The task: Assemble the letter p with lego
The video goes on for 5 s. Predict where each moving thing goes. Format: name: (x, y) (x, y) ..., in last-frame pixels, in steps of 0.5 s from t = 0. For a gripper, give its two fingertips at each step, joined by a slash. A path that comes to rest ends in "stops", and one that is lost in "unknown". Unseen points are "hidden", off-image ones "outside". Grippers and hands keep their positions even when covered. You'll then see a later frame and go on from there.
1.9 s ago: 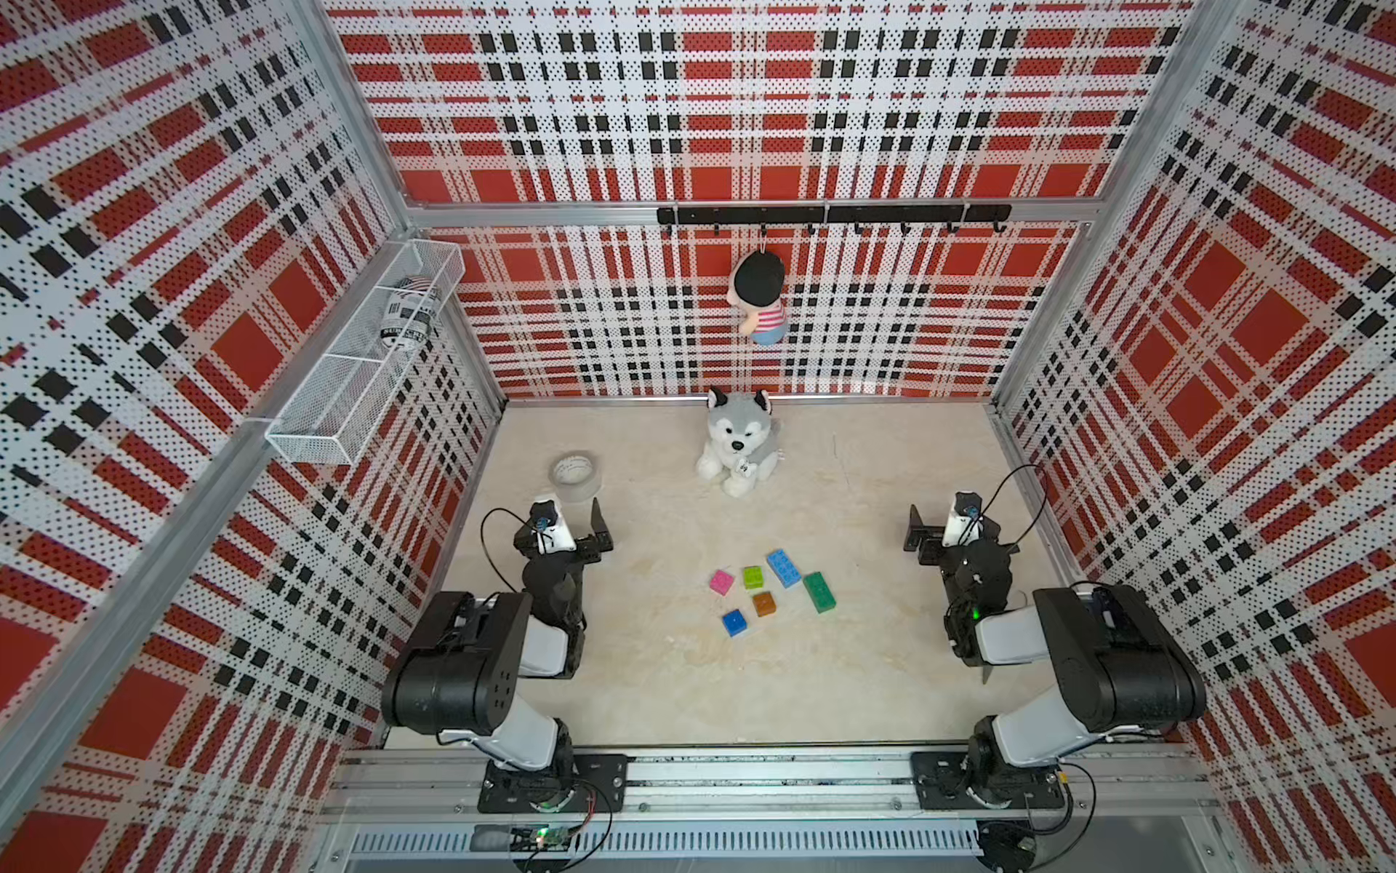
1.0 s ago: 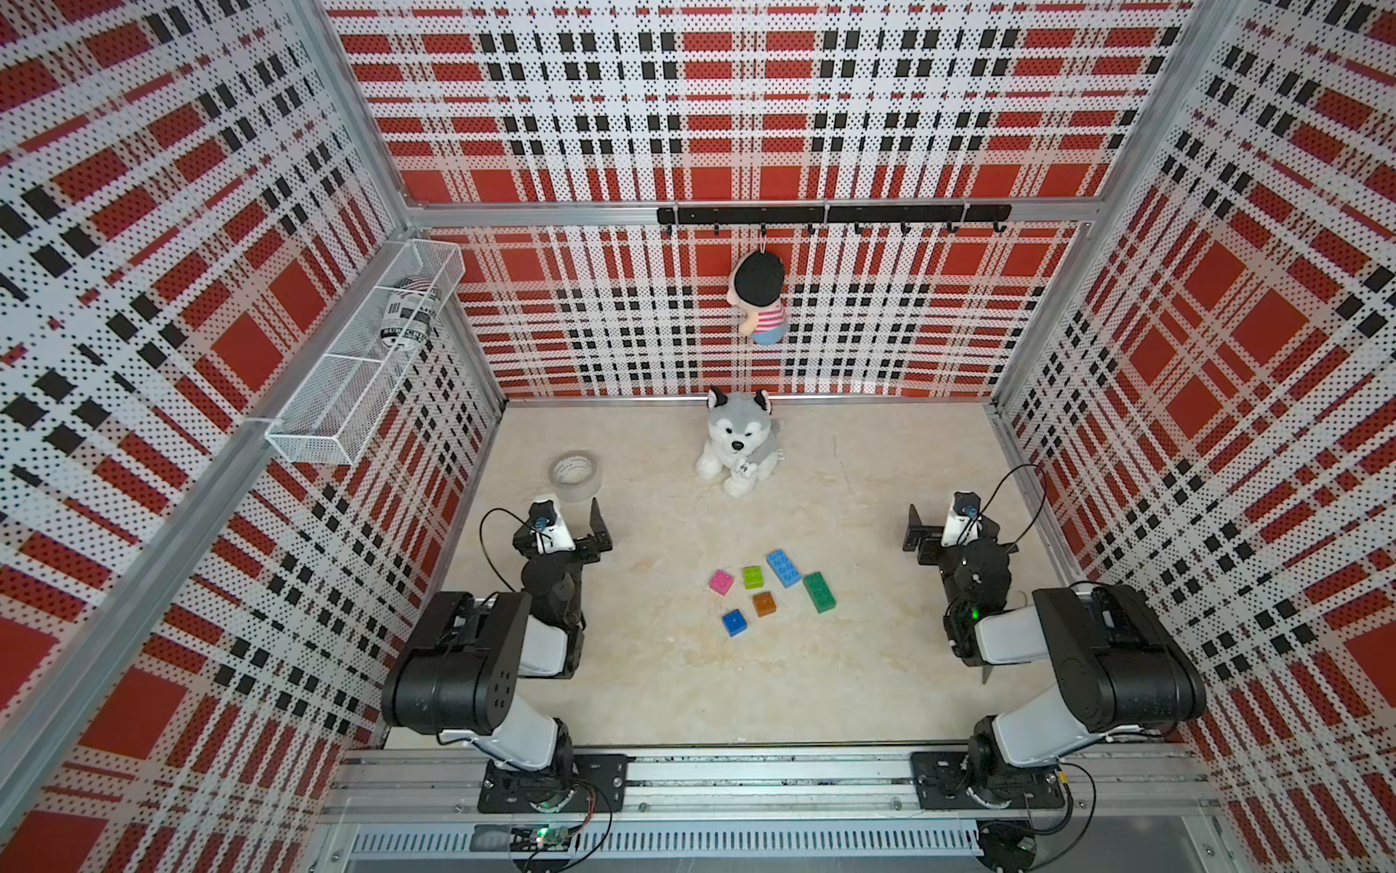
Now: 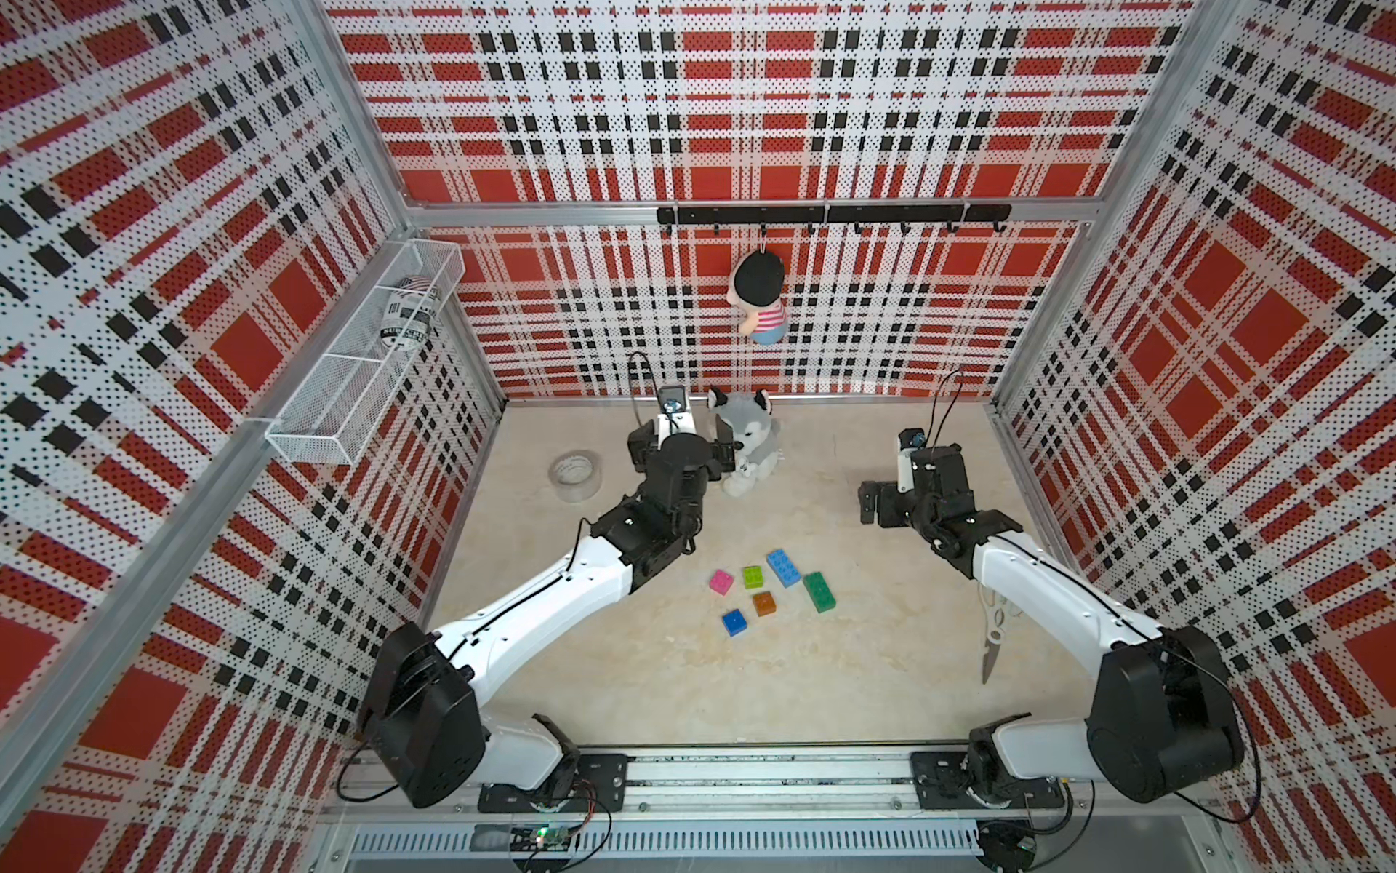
robot's left gripper: (652, 424)/(714, 419) (710, 506)/(765, 509) (696, 569)/(743, 578) (697, 581)/(734, 592) (709, 573)/(739, 583) (713, 576)/(734, 584) (716, 577)/(732, 583) (729, 571)/(745, 576) (742, 585)/(758, 593) (739, 593)/(754, 602) (743, 574)/(760, 580)
robot's right gripper: (859, 492)/(913, 490) (854, 520)/(907, 514) (836, 532)/(884, 522) stops

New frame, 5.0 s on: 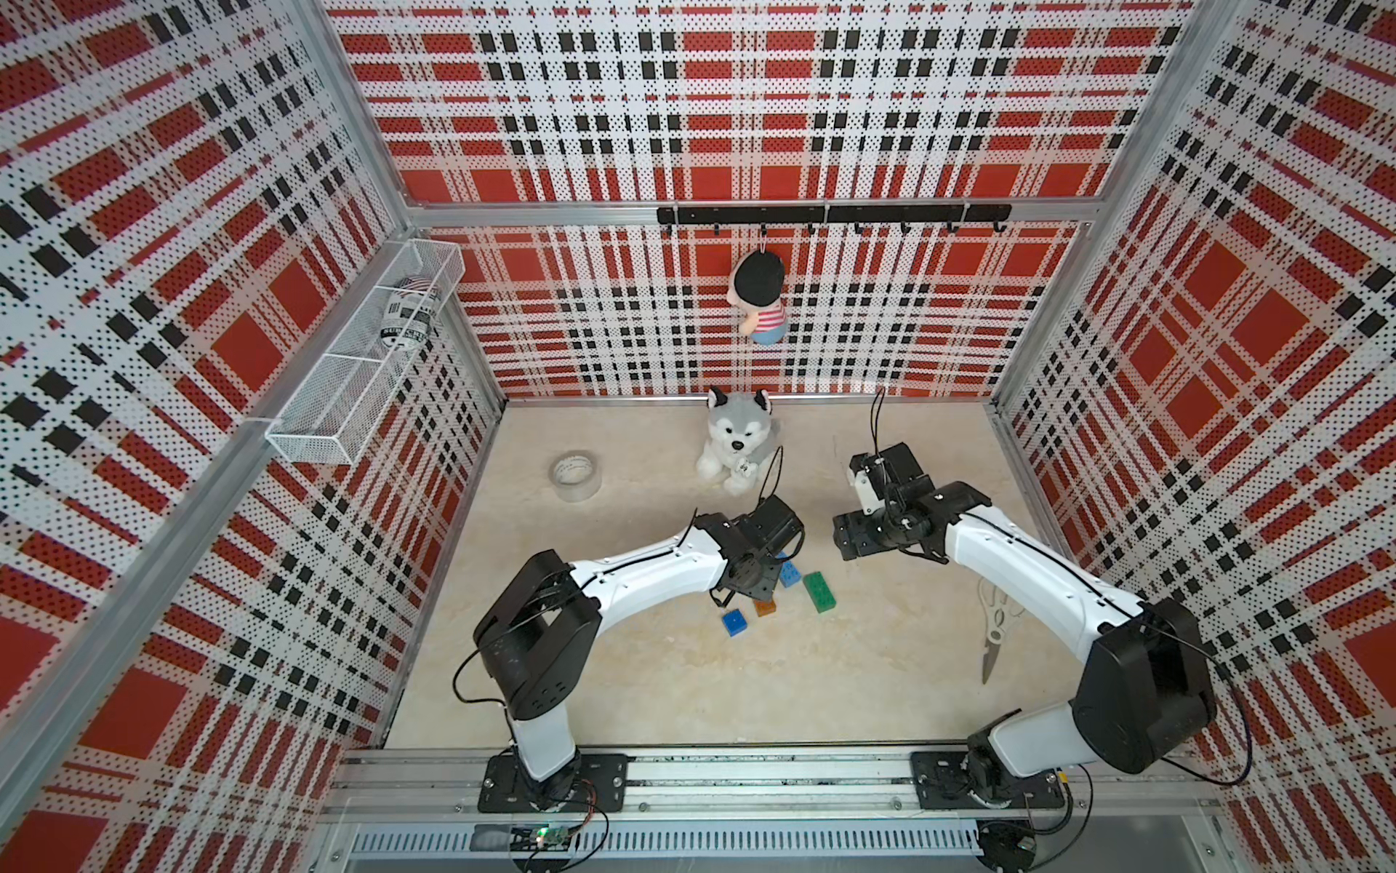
robot's left gripper: (743, 574)/(760, 580) (757, 561)/(774, 560) (743, 572)/(760, 571) (745, 571)/(762, 569) (742, 568)/(759, 567) (746, 566)/(763, 564) (749, 563)/(766, 563) (749, 563)/(766, 563) (750, 562)/(767, 563) (748, 564)/(765, 565) (717, 561)/(734, 560)

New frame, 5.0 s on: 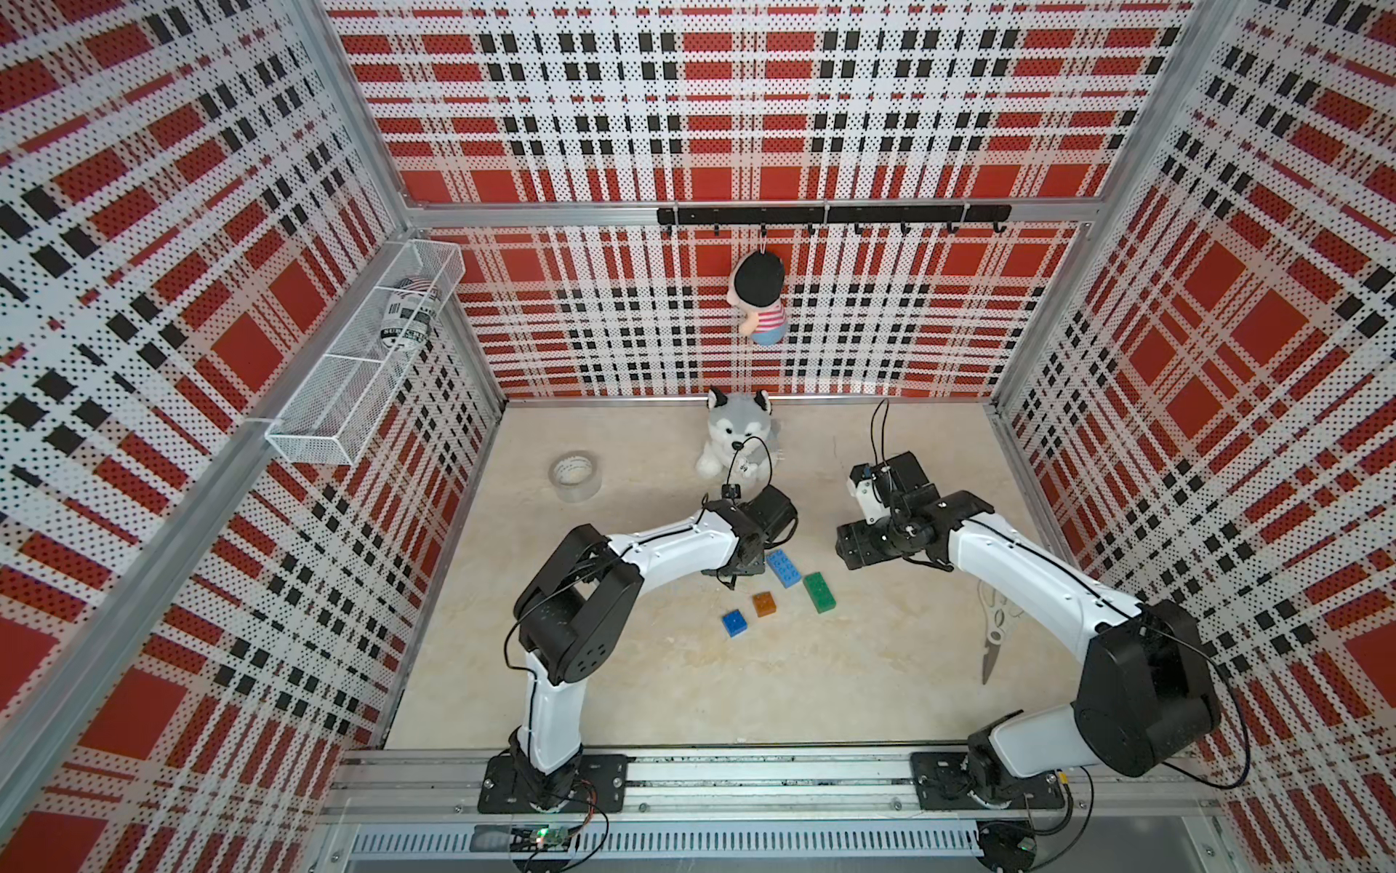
robot's left gripper: (717, 561)/(734, 560) (703, 565)/(737, 566) (690, 532)/(745, 532) (624, 503)/(680, 489) (641, 516)/(695, 506) (643, 515)/(696, 506) (644, 517)/(697, 508) (645, 518)/(698, 509) (645, 518)/(698, 509) (639, 530)/(691, 520) (632, 537)/(681, 524)
robot's right gripper: (839, 550)/(878, 539) (838, 550)/(879, 539) (838, 551)/(878, 540) (784, 565)/(818, 544) (772, 572)/(800, 548) (769, 570)/(792, 553) (768, 569)/(790, 554) (768, 570)/(787, 557) (772, 570)/(785, 561) (767, 577)/(779, 565) (741, 560)/(745, 543)

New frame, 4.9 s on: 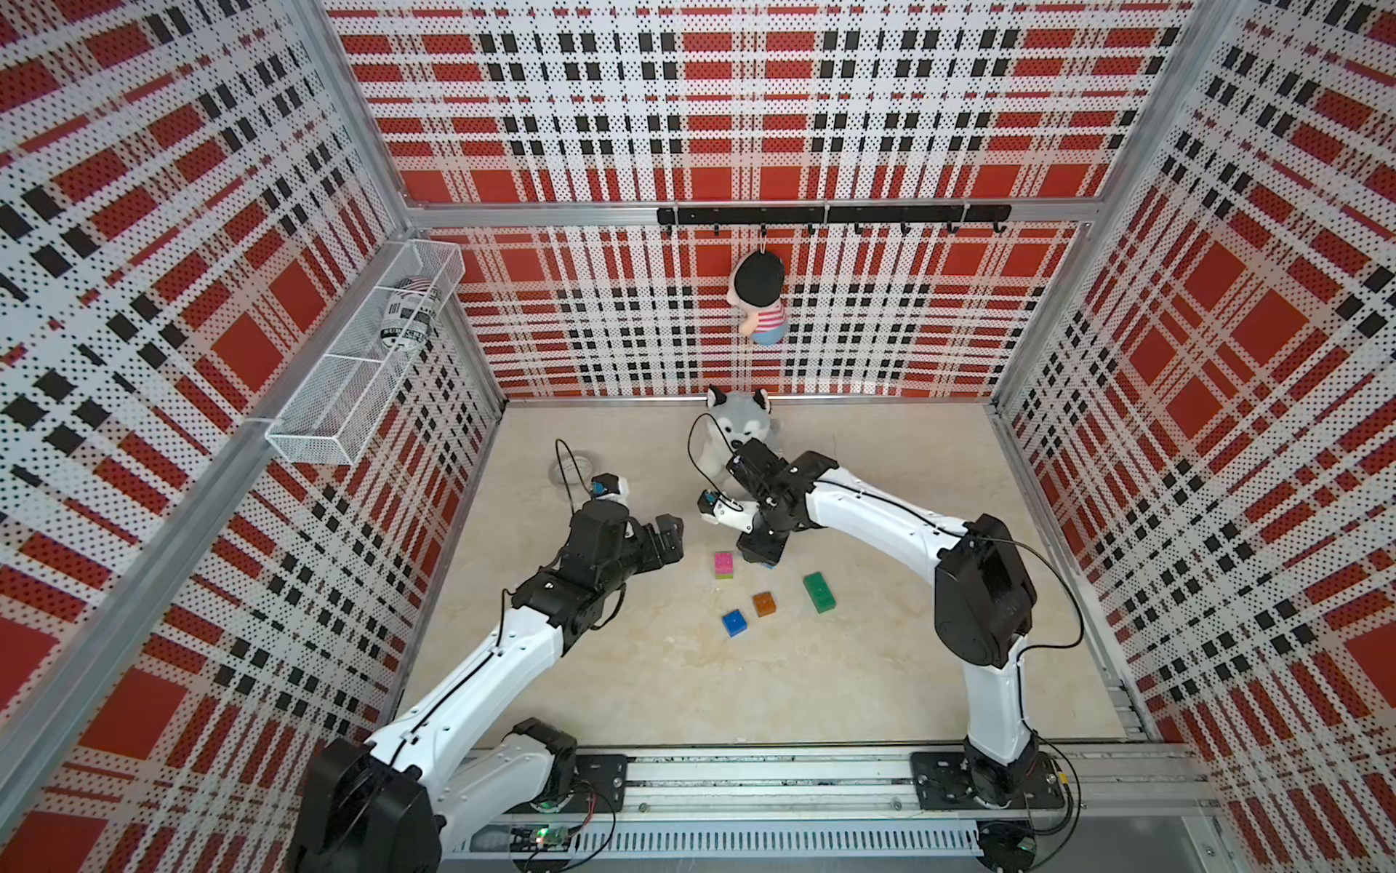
robot's right gripper: (748, 559)/(754, 543) (733, 564)/(733, 547) (728, 571)/(728, 554) (728, 570)/(727, 553) (727, 568)/(726, 551) (726, 567)/(725, 550) (727, 568)/(725, 551) (728, 568)/(726, 551) (732, 580)/(728, 552) (727, 578)/(725, 543) (765, 581)/(763, 542)

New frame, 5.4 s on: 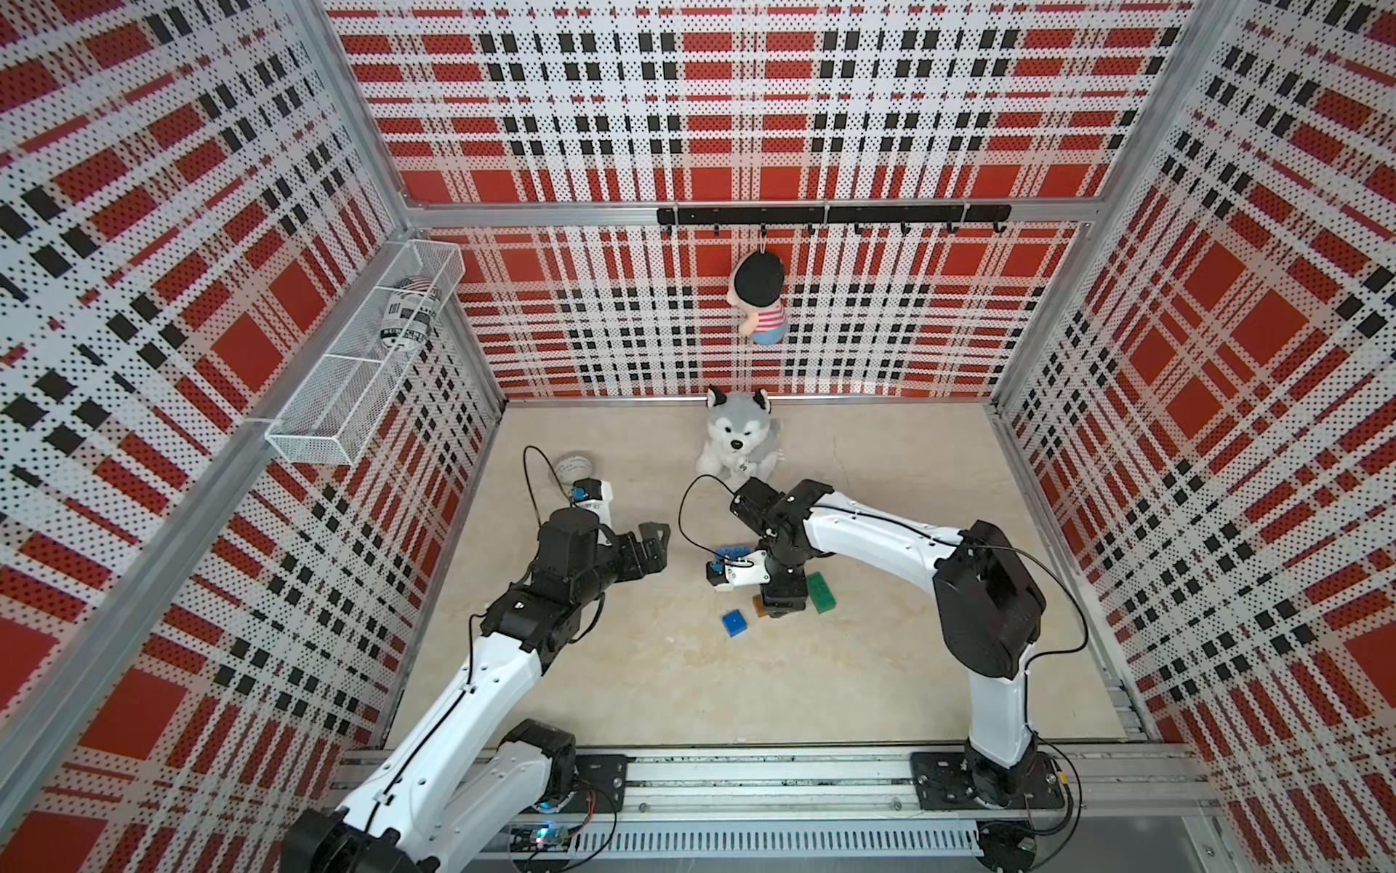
robot's right gripper: (774, 616)/(768, 580) (764, 617)/(759, 582) (765, 620)/(761, 592) (765, 615)/(762, 598) (746, 573)/(743, 555) (730, 566)/(726, 548) (728, 570)/(724, 553) (726, 566)/(723, 549) stops

